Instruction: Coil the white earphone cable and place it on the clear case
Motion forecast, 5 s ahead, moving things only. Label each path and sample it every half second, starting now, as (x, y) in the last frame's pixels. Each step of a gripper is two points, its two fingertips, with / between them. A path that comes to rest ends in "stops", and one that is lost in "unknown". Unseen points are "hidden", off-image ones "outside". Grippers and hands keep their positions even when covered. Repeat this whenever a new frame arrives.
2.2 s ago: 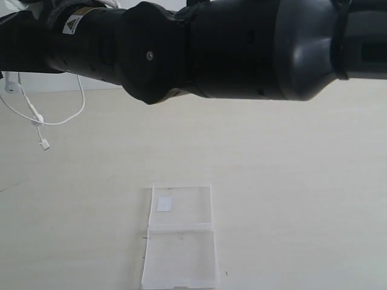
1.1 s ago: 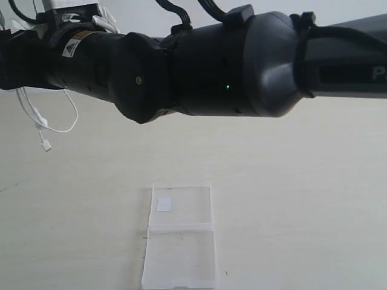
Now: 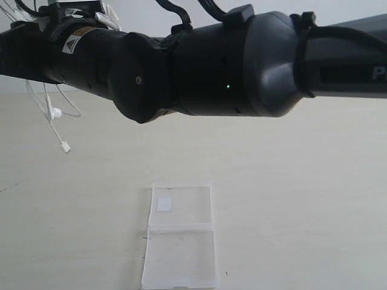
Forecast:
white earphone cable: (41, 79) (45, 80) (67, 74) (104, 61) (151, 45) (158, 45) (166, 54) (184, 56) (220, 128) (207, 215) (189, 224)
robot's left gripper: outside outside outside outside (52, 46)/(53, 46) (67, 59)/(68, 58) (70, 69)/(75, 69) (63, 66)/(84, 62) (39, 52)/(40, 52) (47, 155)/(48, 155) (45, 163)/(45, 163)
robot's right gripper: (8, 40)/(20, 39) (14, 56)/(17, 56) (38, 52)/(40, 52) (74, 25)/(76, 24) outside outside (135, 1)/outside (161, 1)/outside (209, 105)/(210, 103) (204, 200)/(205, 199) (174, 216)/(176, 216)

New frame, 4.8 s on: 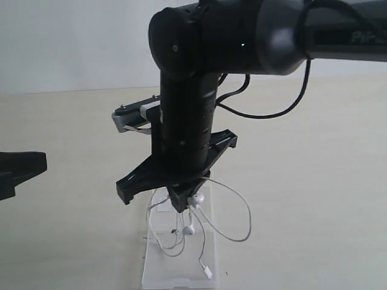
white earphone cable: (190, 222) (188, 226) (185, 229) (183, 232) (186, 240) (193, 247) stops
clear plastic case: (180, 237) (181, 240) (182, 242) (183, 244) (182, 247) (181, 250) stops
robot's left gripper: (45, 162)/(46, 162) (46, 165)/(46, 165) (47, 166)/(48, 166) (47, 166)/(48, 166) (47, 166)/(48, 166) (45, 164)/(46, 165) (30, 155)/(30, 155) stops
robot's right gripper: (178, 206)/(180, 205) (171, 216)/(173, 215) (170, 209)/(171, 209) (193, 216)/(194, 216) (184, 233)/(220, 219) (156, 217)/(199, 202) (199, 95)/(243, 79) outside outside outside outside

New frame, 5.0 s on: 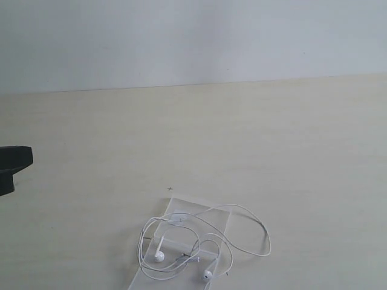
robot's left gripper: (30, 155)/(30, 155) (30, 155)/(30, 155) (30, 155)/(30, 155) (30, 155)/(30, 155) (27, 151)/(27, 151) outside outside outside outside outside outside

